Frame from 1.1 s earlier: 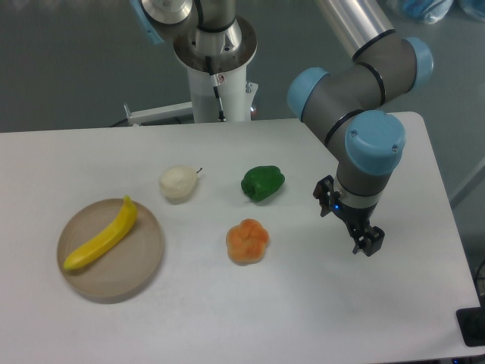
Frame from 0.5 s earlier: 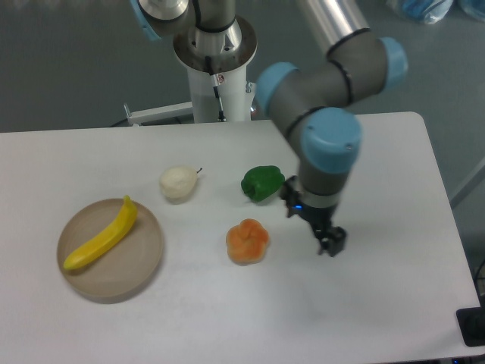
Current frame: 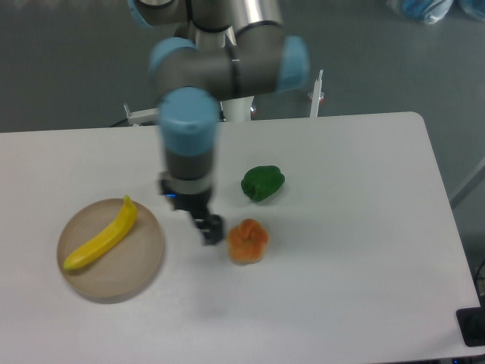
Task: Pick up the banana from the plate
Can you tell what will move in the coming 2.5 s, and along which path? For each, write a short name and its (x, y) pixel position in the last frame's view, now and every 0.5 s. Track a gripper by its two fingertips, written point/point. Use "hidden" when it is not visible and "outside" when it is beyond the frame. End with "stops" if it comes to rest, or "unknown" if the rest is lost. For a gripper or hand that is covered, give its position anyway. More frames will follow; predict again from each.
yellow banana: (103, 237) (103, 237) (104, 239) (106, 240) (118, 247) (194, 258)
gripper: (208, 240)/(179, 208) (126, 237)/(95, 211) (137, 237)/(108, 215) (123, 231)/(117, 226) (122, 226)/(122, 226) (192, 253)/(192, 253)

